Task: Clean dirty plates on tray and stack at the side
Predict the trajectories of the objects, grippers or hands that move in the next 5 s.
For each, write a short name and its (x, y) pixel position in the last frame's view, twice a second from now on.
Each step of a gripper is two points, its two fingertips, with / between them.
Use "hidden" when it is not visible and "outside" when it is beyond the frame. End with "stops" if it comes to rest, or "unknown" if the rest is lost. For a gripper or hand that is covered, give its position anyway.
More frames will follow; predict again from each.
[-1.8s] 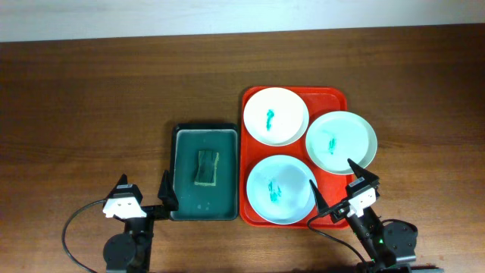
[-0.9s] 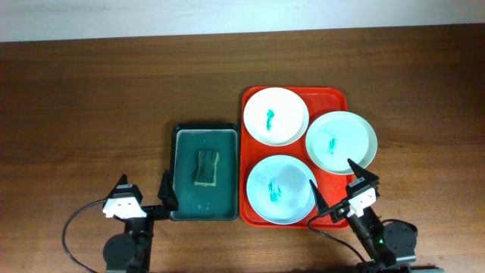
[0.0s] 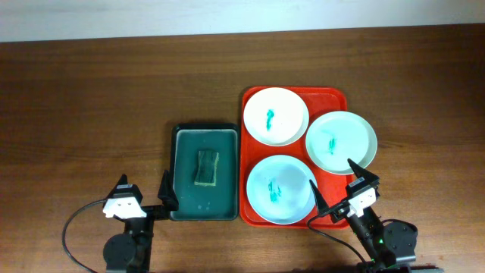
green and yellow sponge: (206, 168) (206, 168) (206, 168) (206, 168) (206, 168) (206, 168) (206, 168) (208, 169) (208, 171) (218, 164) (228, 158)
robot's left gripper: (126, 176)/(165, 171) (126, 176)/(165, 171) (126, 176)/(165, 171) (126, 176)/(165, 171) (128, 174)/(166, 170) (132, 133)/(174, 132) (203, 176)/(223, 176) (199, 163)/(230, 162) (209, 159)/(214, 159) (204, 171)/(215, 172) (212, 147)/(212, 147)
robot's right gripper: (312, 181)/(347, 161) (312, 181)/(347, 161) (312, 181)/(347, 161) (312, 181)/(347, 161) (307, 184)/(342, 161) (329, 148)/(370, 129) (314, 158)/(334, 155) (316, 160)/(335, 158) (321, 158)/(337, 157) (323, 180)/(347, 184) (311, 182)/(325, 183)

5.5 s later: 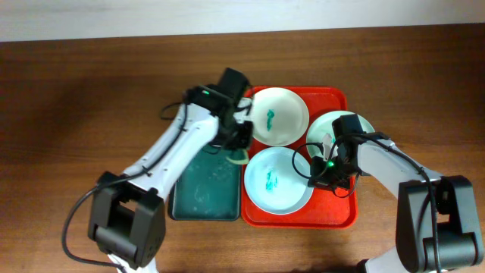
light blue plate: (279, 180) (281, 180) (283, 180) (284, 179) (284, 177) (284, 176) (283, 177) (282, 178) (283, 184) (253, 164) (231, 158)
green and yellow sponge: (238, 152) (255, 163) (272, 175) (282, 178) (286, 175) (279, 172) (254, 170) (229, 167) (214, 164) (214, 163) hidden
robot's left gripper: (243, 146)/(243, 146) (283, 179)/(283, 179) (260, 171)/(260, 171) (290, 185)/(290, 185) (264, 172)/(264, 172) (288, 178)/(288, 178) (266, 155)/(266, 155) (213, 154)/(213, 154) (187, 148)/(219, 146) (121, 134)/(160, 117) (121, 135)/(160, 118)
robot's right gripper: (310, 185)/(310, 185) (312, 186)/(313, 186) (312, 186)/(313, 186) (313, 186)/(314, 186) (313, 185)/(314, 186) (313, 185)/(314, 185) (313, 185)/(314, 186) (313, 185)/(314, 186) (314, 186)/(314, 186) (297, 155)/(297, 155) (260, 148)/(260, 148)

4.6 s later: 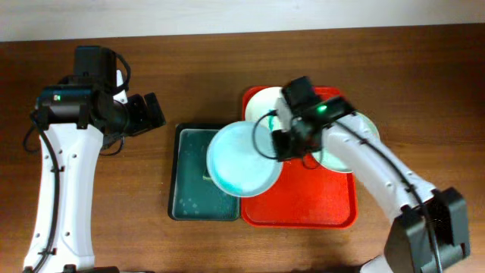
light blue plate: (245, 159) (227, 158) (214, 141) (226, 143) (238, 144) (307, 142) (392, 151) (419, 153) stops
pale green plate: (344, 141) (344, 141) (344, 141) (344, 141) (344, 141) (344, 141) (344, 141) (344, 141) (344, 141) (326, 154) (304, 170)
robot's right gripper: (280, 152)/(280, 152) (257, 144)/(257, 144) (245, 139)/(245, 139) (246, 138)/(246, 138) (267, 135)/(268, 135) (417, 130)/(417, 130) (447, 174)/(448, 174) (412, 135)/(430, 152) (370, 124)/(393, 132) (374, 153)/(374, 153) (349, 166)/(349, 166)

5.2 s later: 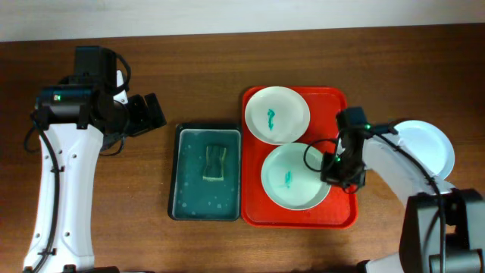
green and yellow sponge: (214, 163) (214, 163) (214, 165) (212, 169) (209, 174) (207, 177) (212, 154) (232, 143) (278, 167) (274, 168) (284, 172)
robot's left gripper: (122, 135)/(161, 118) (136, 131)/(171, 117) (209, 171)/(225, 172) (207, 168)/(225, 169) (215, 162)/(215, 162) (202, 173)/(213, 174) (215, 148)/(215, 148) (232, 134)/(232, 134) (291, 161)/(291, 161) (268, 161)/(268, 161) (299, 165)/(299, 165)
robot's right gripper: (329, 182)/(330, 182) (333, 145)/(350, 146) (330, 147)/(347, 147) (330, 149)/(347, 150) (331, 154)/(347, 155) (340, 170)/(360, 173) (326, 166)/(341, 168) (325, 174)/(325, 174) (322, 177)/(323, 177) stops

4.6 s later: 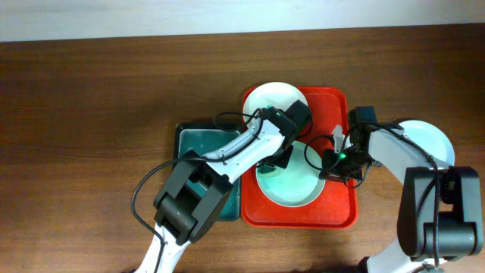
pale green plate: (291, 174) (292, 177) (290, 176) (290, 172) (292, 175) (288, 172) (288, 172) (292, 177) (274, 170) (243, 156) (217, 146)
green and yellow sponge: (271, 166) (287, 174) (276, 172) (272, 168) (289, 178) (267, 177) (231, 149) (217, 161) (211, 166) stops
robot's left gripper: (267, 160)/(267, 160) (301, 168)/(301, 168) (281, 182)/(281, 182) (277, 157)/(277, 157) (297, 184)/(297, 184) (269, 178)/(269, 178) (227, 139)/(227, 139) (192, 162)/(225, 159) (140, 135)/(180, 121) stops
robot's right gripper: (321, 177)/(322, 178) (322, 179)/(322, 179) (321, 180)/(322, 180) (321, 180)/(321, 181) (322, 181)/(322, 181) (319, 180)/(319, 180) (319, 180)/(319, 180) (319, 179)/(319, 180) (311, 163)/(311, 163) (253, 153)/(254, 152) (253, 134)/(253, 134)

